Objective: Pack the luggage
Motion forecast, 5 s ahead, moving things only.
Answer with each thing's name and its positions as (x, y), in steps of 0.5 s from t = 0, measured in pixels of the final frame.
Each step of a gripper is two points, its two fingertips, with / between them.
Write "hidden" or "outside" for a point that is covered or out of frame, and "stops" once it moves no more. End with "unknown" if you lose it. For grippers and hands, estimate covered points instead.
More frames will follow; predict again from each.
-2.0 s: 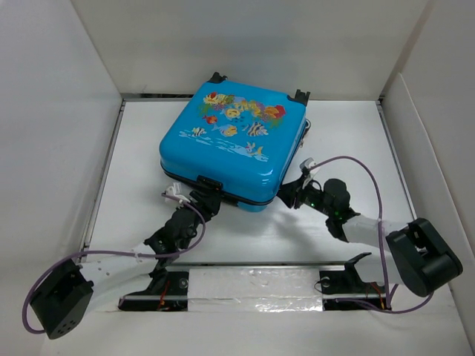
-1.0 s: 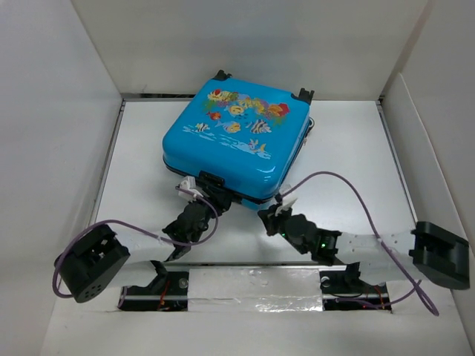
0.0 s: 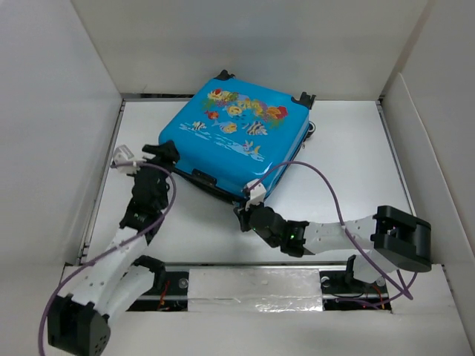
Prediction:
blue suitcase with fish pictures: (235, 136) (235, 138) (235, 139) (236, 138) (241, 143) (243, 145) (244, 145) (254, 146) stops
robot's left gripper: (157, 154)/(169, 141) (140, 128)/(148, 112) (156, 131)/(165, 116) (159, 125)/(170, 113) (170, 127)/(180, 117) (165, 129)/(173, 116) (171, 147)/(178, 134) (181, 167)/(190, 155) (179, 166)/(191, 155) (188, 161)/(189, 160) (195, 191)/(199, 189)
robot's right gripper: (233, 210)/(233, 210) (232, 211)/(232, 211) (215, 206)/(215, 206) (199, 200)/(199, 200) (209, 214)/(219, 200) (322, 153)/(322, 153) (299, 158)/(299, 158) (304, 140)/(304, 140) (310, 113)/(324, 116) (285, 187)/(285, 187) (272, 207)/(278, 203)

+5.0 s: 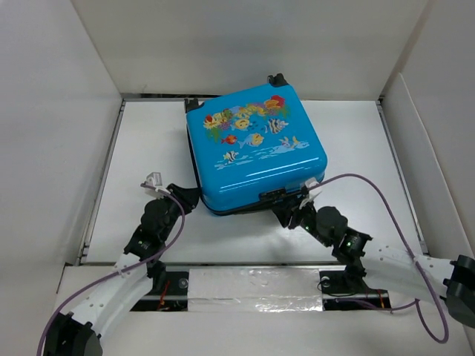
blue suitcase with fish pictures: (255, 148) (257, 147) (258, 146) (264, 147) (266, 146) (269, 147) (269, 148) (269, 148) (269, 148) (263, 143) (264, 145)
robot's left gripper: (195, 191)/(199, 189) (199, 191)/(203, 189) (200, 191)/(204, 189) (208, 189)/(212, 188) (210, 186)/(214, 184) (205, 189)/(214, 186) (208, 195)/(211, 194) (200, 168)/(206, 164) (208, 179)/(212, 177) (211, 178)/(214, 176) (231, 190)/(235, 189)
robot's right gripper: (272, 205)/(279, 201) (273, 201)/(279, 198) (277, 197)/(277, 197) (257, 213)/(257, 213) (222, 217)/(222, 217) (201, 235)/(214, 222) (260, 203)/(260, 203) (369, 127)/(369, 127) (322, 132)/(325, 133) (306, 120)/(309, 120) (300, 106)/(304, 106)

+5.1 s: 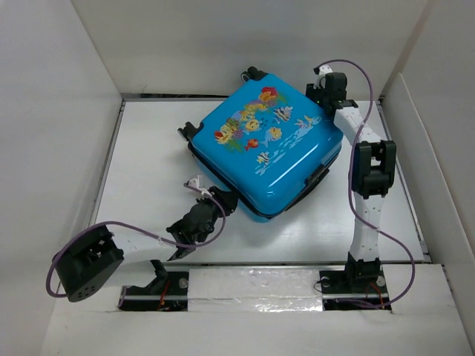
blue suitcase with fish pictures: (265, 145) (256, 156) (256, 156) (256, 156) (256, 156) (255, 156) (250, 160) (253, 165) (253, 161) (247, 154) (237, 145)
robot's left gripper: (233, 192)/(238, 191) (184, 148)/(196, 136) (161, 132)/(168, 110) (175, 140)/(180, 120) (176, 135)/(179, 120) (176, 127)/(176, 115) (165, 127)/(168, 115) (163, 153)/(166, 140) (151, 141)/(158, 127) (209, 123)/(214, 124) (290, 139)/(292, 141)
robot's right gripper: (301, 106)/(305, 106) (297, 102)/(311, 102) (303, 121)/(321, 120) (302, 130)/(319, 128) (288, 142)/(305, 136) (282, 153)/(299, 147) (287, 155)/(303, 149) (314, 161)/(314, 161) (323, 182)/(323, 182) (309, 164)/(309, 164) (306, 134)/(306, 134)

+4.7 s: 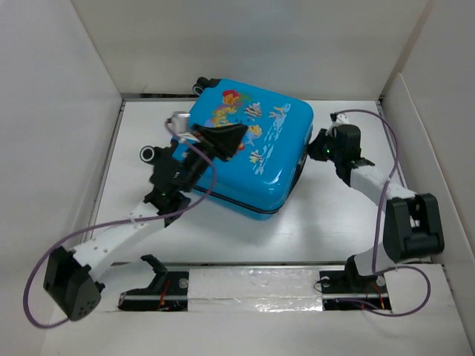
robot's left gripper: (243, 124)/(246, 125) (288, 179)/(289, 180) (241, 214)/(243, 214) (239, 212)/(242, 212) (243, 213)/(246, 213) (250, 203)/(253, 203) (261, 202)/(264, 203) (231, 201)/(250, 202) (168, 160)/(184, 147) (138, 159)/(142, 136) (155, 140)/(156, 129)
robot's right gripper: (305, 147)/(305, 147) (309, 146)/(309, 146) (286, 210)/(289, 207) (277, 207)/(283, 203) (276, 203)/(279, 201) (276, 211)/(276, 211) (266, 216)/(266, 216) (255, 214)/(255, 214) (250, 215)/(250, 215) stops

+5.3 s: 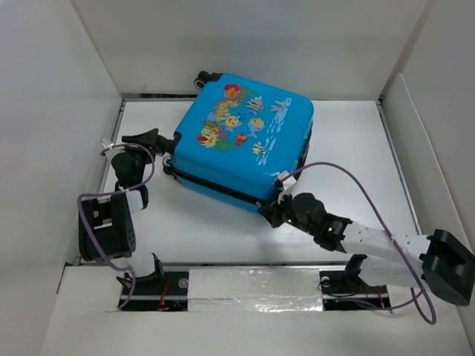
blue suitcase with fish pictures: (240, 141) (263, 140) (270, 146) (270, 148) (272, 147) (281, 144) (284, 144) (290, 145) stops
robot's left gripper: (156, 138)/(157, 129) (197, 152)/(199, 149) (217, 154)/(218, 154) (159, 157)/(173, 140) (190, 161)/(201, 148) (208, 160)/(213, 155) (211, 158)/(216, 152) (218, 161)/(223, 156) (217, 165)/(227, 158) (195, 112)/(209, 100) (203, 115)/(214, 102)
robot's right gripper: (258, 207)/(258, 207) (284, 193)/(284, 193) (245, 212)/(245, 212) (249, 210)/(249, 210) (254, 206)/(254, 206) (248, 209)/(248, 209) (225, 202)/(225, 202) (217, 204)/(226, 197) (293, 173)/(293, 173) (369, 149)/(375, 153) (351, 116)/(363, 123)

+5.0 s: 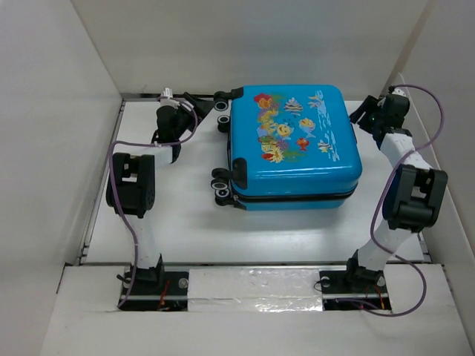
blue suitcase with fish pictures: (292, 147) (277, 146) (258, 152) (258, 152) (258, 154) (259, 156) (258, 155) (257, 157) (252, 145) (249, 139) (249, 140)
robot's left gripper: (203, 115)/(214, 102) (200, 122)/(207, 109) (173, 144)/(180, 132) (162, 123)/(169, 105) (174, 122)/(180, 105) (180, 116)/(182, 103) (180, 111)/(181, 101) (167, 122)/(169, 114) (162, 141)/(163, 133) (163, 160)/(167, 153) (164, 166)/(166, 162)
robot's right gripper: (351, 116)/(363, 123) (316, 109)/(330, 110) (311, 107)/(325, 111) (313, 128)/(327, 130) (315, 145)/(326, 145) (322, 169)/(331, 169) (322, 177)/(322, 177) (303, 198)/(305, 199) (311, 163)/(313, 163) (305, 159)/(308, 159) (302, 156)/(306, 156)

